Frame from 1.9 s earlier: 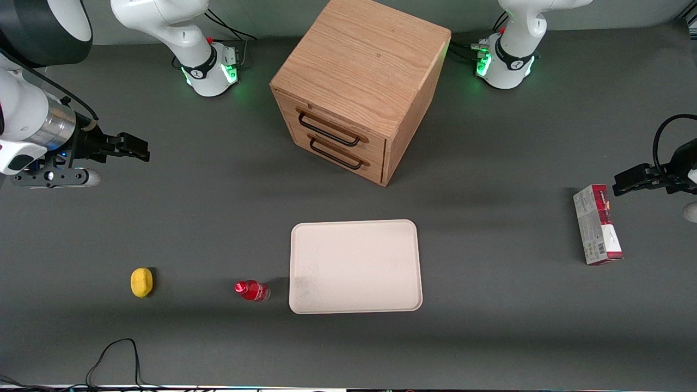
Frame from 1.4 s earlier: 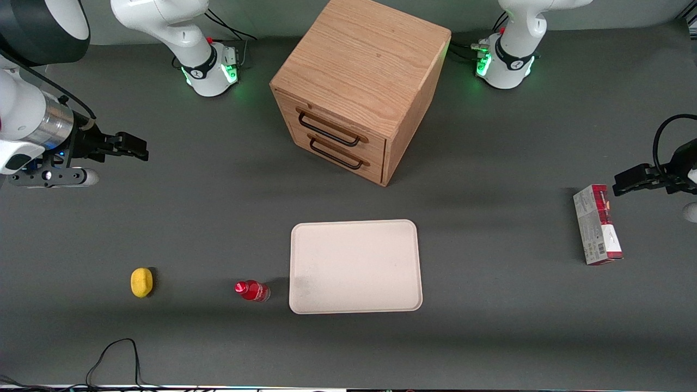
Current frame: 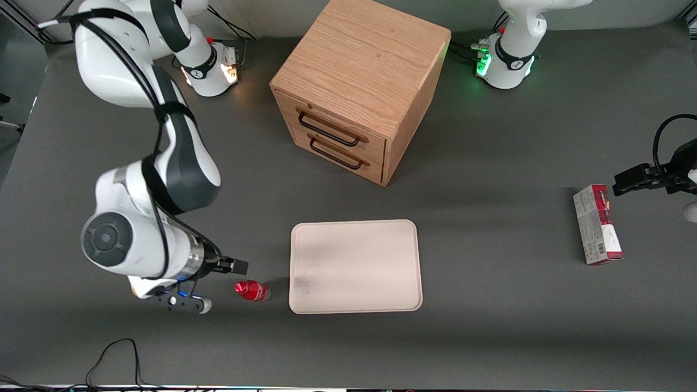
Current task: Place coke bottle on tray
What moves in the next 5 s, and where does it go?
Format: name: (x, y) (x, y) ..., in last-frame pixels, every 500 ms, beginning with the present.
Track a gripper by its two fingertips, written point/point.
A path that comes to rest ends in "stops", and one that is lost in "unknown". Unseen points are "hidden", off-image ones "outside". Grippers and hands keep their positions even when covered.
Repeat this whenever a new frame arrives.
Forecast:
red coke bottle: (252, 291) (252, 291) (252, 291) (252, 291) (252, 290) (245, 277) (222, 238) (195, 184) (198, 158) (233, 183) (272, 218)
gripper: (207, 263)/(242, 269) (222, 277)/(254, 283) (225, 282)/(257, 288) (230, 287)/(257, 292) (239, 288)/(250, 290) (236, 278)/(247, 280) (201, 235)/(214, 238) (171, 177)/(185, 178) (165, 142)/(179, 142) (228, 174)/(241, 175) (268, 217)/(280, 221)

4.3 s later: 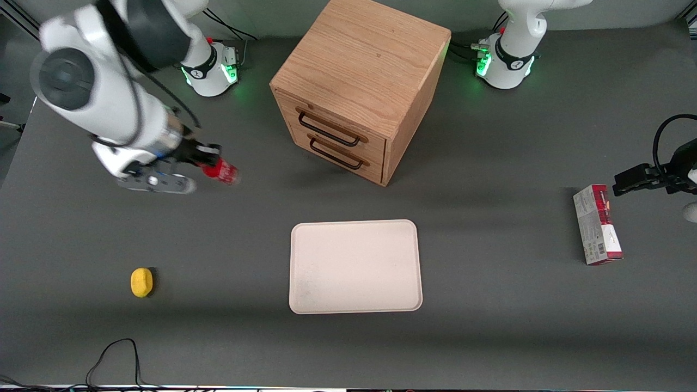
red coke bottle: (220, 171) (259, 206) (288, 239) (296, 267) (301, 285) stops
gripper: (200, 162)/(213, 163) (261, 205)/(274, 208) (271, 225)/(283, 229) (281, 267)/(292, 271) (286, 276)/(297, 280) (285, 278)/(297, 283) (274, 275)/(305, 286) (274, 275)/(305, 286) (267, 271)/(299, 283) (214, 241)/(250, 248) (140, 178)/(177, 179)

